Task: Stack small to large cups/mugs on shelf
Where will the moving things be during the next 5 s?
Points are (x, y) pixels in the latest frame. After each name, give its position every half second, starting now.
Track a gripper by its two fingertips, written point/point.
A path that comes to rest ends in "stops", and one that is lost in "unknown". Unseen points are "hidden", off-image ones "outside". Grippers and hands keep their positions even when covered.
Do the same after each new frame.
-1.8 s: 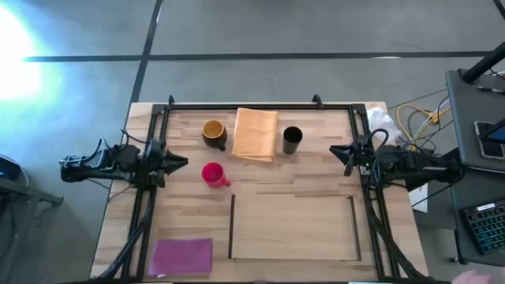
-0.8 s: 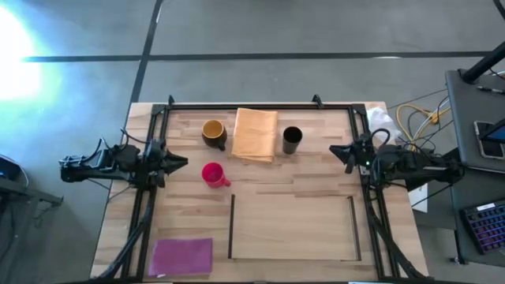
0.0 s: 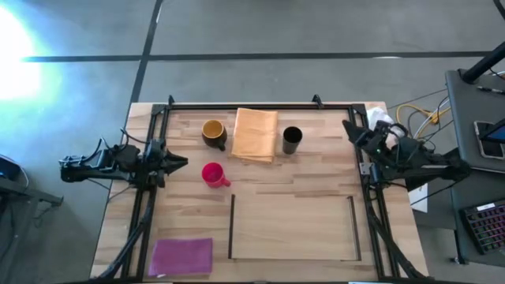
dark gray tumbler: (292, 140) (292, 140) (292, 140) (292, 140) (306, 139) (314, 144) (318, 153) (310, 167) (302, 172) (299, 167) (298, 162)
robot's right gripper: (341, 121)/(340, 120) (315, 130)/(322, 130) (300, 134)/(309, 133) (297, 135)/(305, 133) (313, 132)/(313, 132) (323, 136)/(323, 136) (324, 140)/(324, 140) (332, 142)/(332, 142) (303, 167)/(309, 163) (289, 167)/(294, 159) (272, 164)/(278, 156)

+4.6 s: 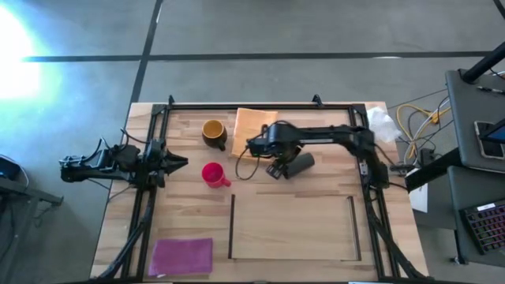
dark gray tumbler: (298, 166) (298, 161) (299, 160) (304, 161) (313, 161) (315, 159) (313, 163) (318, 181) (324, 200) (327, 219) (330, 217)
robot's right gripper: (284, 166)/(290, 158) (275, 164)/(280, 156) (281, 159)/(285, 151) (293, 166)/(296, 157) (303, 163)/(306, 155) (306, 152)/(307, 151) (313, 143)/(313, 143) (331, 157)/(331, 157) (329, 188)/(330, 188) (336, 209)/(336, 209) (340, 202)/(340, 202)

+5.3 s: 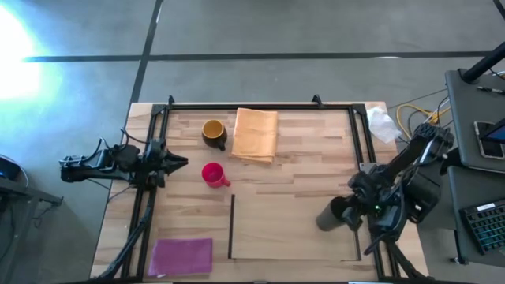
robot's right gripper: (341, 201)/(341, 201) (342, 202)/(343, 202) (341, 200)/(342, 200) (342, 205)/(346, 201) (346, 209)/(350, 203) (345, 217)/(349, 212) (348, 217)/(352, 211) (343, 193)/(345, 192) (338, 202)/(338, 202) (339, 206)/(339, 206) (334, 163)/(334, 163)

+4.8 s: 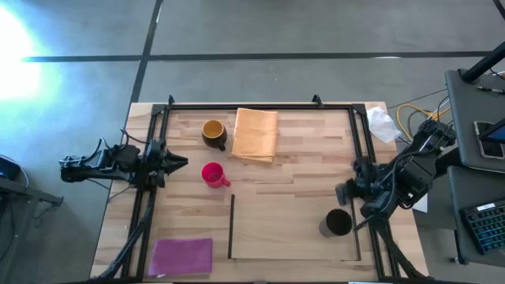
robot's left gripper: (189, 161)/(190, 163) (190, 154)/(190, 156) (140, 101)/(140, 102) (140, 99)/(141, 99) (176, 114)/(178, 115) (197, 118)/(199, 120) (201, 113)/(202, 115) (204, 116)/(207, 119) (201, 120)/(208, 125) (204, 122)/(211, 127) (208, 123)/(208, 123)
robot's right gripper: (337, 182)/(337, 182) (336, 146)/(336, 146) (335, 148)/(335, 148) (333, 147)/(333, 146) (317, 136)/(323, 134) (316, 126)/(325, 123) (317, 127)/(327, 124) (307, 127)/(317, 123) (311, 123)/(320, 120) stops

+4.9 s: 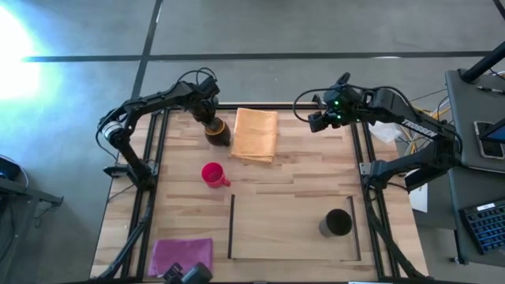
black mug with yellow interior: (218, 133) (220, 133) (226, 138) (250, 165) (270, 193) (285, 218) (289, 225) (284, 224) (279, 223) (277, 226) (278, 238)
robot's left gripper: (209, 122)/(209, 122) (209, 122)/(209, 122) (216, 121)/(216, 121) (246, 147)/(246, 147) (261, 179)/(261, 179) (277, 200)/(277, 200) (280, 204)/(280, 204) (275, 201)/(275, 201) (274, 201)/(274, 201) (273, 202)/(273, 202) (277, 216)/(277, 216)
robot's right gripper: (311, 122)/(320, 119) (307, 125)/(315, 123) (282, 128)/(282, 128) (283, 130)/(283, 130) (286, 169)/(286, 169) (301, 191)/(301, 191) (303, 201)/(303, 201) (314, 195)/(314, 195) (320, 223)/(320, 223) (317, 267)/(317, 267) (306, 277)/(306, 277)

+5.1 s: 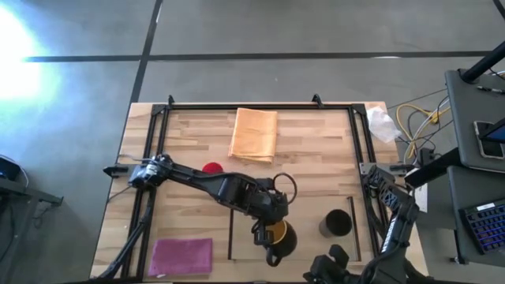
black mug with yellow interior: (279, 241) (279, 241) (281, 242) (280, 242) (279, 243) (279, 243) (281, 243) (284, 242) (287, 241) stops
robot's left gripper: (277, 218)/(277, 218) (278, 217)/(278, 217) (281, 220)/(281, 220) (280, 219)/(280, 219) (279, 219)/(279, 219) (280, 220)/(280, 222) (283, 220)/(283, 223) (286, 218)/(286, 221) (288, 219)/(288, 221) stops
robot's right gripper: (304, 276)/(304, 276) (297, 269)/(297, 269) (293, 262)/(293, 262) (289, 257)/(289, 257) (290, 259)/(290, 259) (289, 257)/(289, 257) (293, 261)/(293, 261) (293, 261)/(293, 261) (295, 264)/(295, 264) stops

